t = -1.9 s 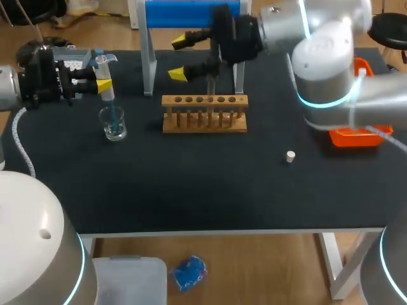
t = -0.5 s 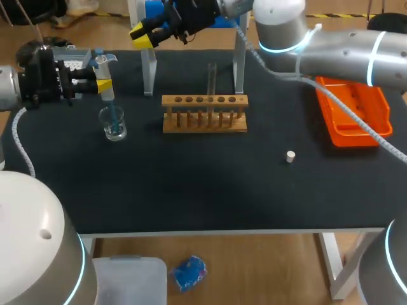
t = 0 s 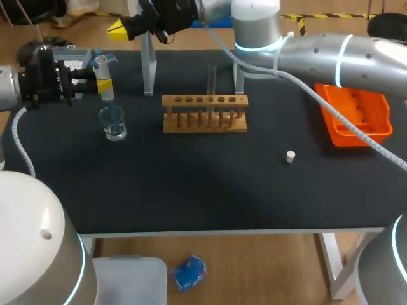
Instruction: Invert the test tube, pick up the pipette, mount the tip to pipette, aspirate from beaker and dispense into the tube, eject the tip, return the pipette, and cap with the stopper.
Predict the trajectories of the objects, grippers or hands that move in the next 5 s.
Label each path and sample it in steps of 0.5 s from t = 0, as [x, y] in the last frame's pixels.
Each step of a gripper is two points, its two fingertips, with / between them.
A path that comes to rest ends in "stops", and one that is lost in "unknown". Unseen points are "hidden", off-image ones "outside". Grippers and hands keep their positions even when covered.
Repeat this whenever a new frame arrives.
robot's right gripper: [106, 37]/[106, 37] [105, 38]/[105, 37] [96, 41]/[96, 41] [89, 45]/[89, 45] [86, 47]/[86, 47] [87, 48]/[87, 48] [86, 49]/[86, 49] [88, 51]/[88, 51] [88, 55]/[88, 55] [88, 57]/[88, 57] [86, 49]/[86, 49]

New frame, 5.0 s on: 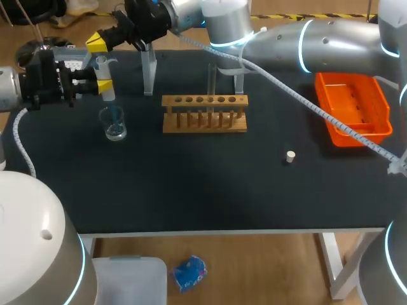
robot's right gripper: [86, 49]/[86, 49] [85, 41]/[85, 41] [97, 42]/[93, 35] [127, 61]/[118, 37] [136, 67]/[132, 40] [146, 64]/[146, 38] [185, 65]/[189, 40] [207, 71]/[214, 45] [215, 71]/[222, 45] [240, 70]/[242, 45] [240, 78]/[240, 55]

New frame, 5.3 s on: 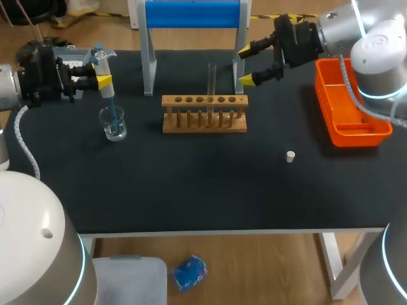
white and blue pipette: [105, 81] [105, 81] [105, 81] [105, 81] [104, 77] [103, 72] [102, 59] [101, 46] [138, 35] [175, 24] [212, 13]
robot's left gripper: [108, 70]/[111, 76] [108, 70]/[111, 76] [108, 70]/[111, 76] [108, 70]/[111, 76] [108, 68]/[110, 74] [106, 61]/[109, 68] [106, 60]/[108, 66] [105, 32]/[108, 38] outside outside outside
robot's right gripper: [238, 81]/[237, 58] [231, 85]/[230, 63] [228, 87]/[225, 66] stops

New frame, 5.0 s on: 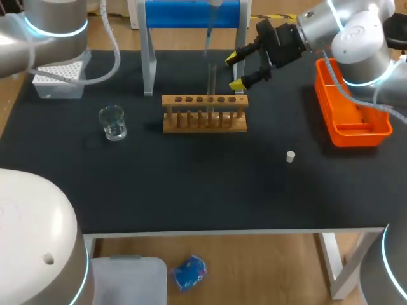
white and blue pipette: [212, 13] [214, 13] [215, 13] [217, 14] [216, 16] [216, 17] [216, 18] [217, 19] [218, 19] [216, 19] [213, 19]

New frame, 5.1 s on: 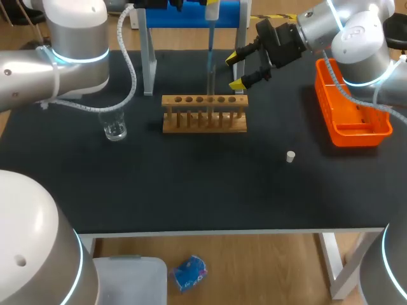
white and blue pipette: [212, 19] [213, 21] [213, 23] [214, 25] [214, 28] [214, 30] stops
robot's left gripper: outside outside outside outside/[223, 4] [220, 4]/[222, 9] [220, 8]/[222, 13] stops
robot's right gripper: [228, 87]/[225, 66] [228, 87]/[225, 66] [228, 87]/[225, 66] [228, 87]/[225, 66] [228, 87]/[225, 66] [228, 87]/[225, 66] [228, 87]/[225, 66] [228, 87]/[225, 66] [229, 85]/[225, 64] [249, 53]/[242, 30] [260, 19]/outside

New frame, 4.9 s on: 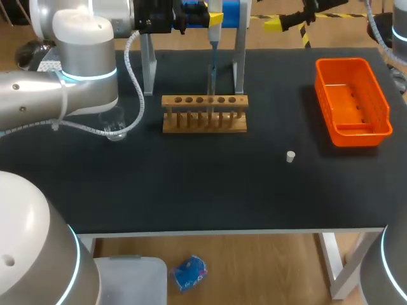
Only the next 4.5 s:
robot's right gripper: [260, 26]/[253, 1] outside outside outside outside outside outside outside outside outside

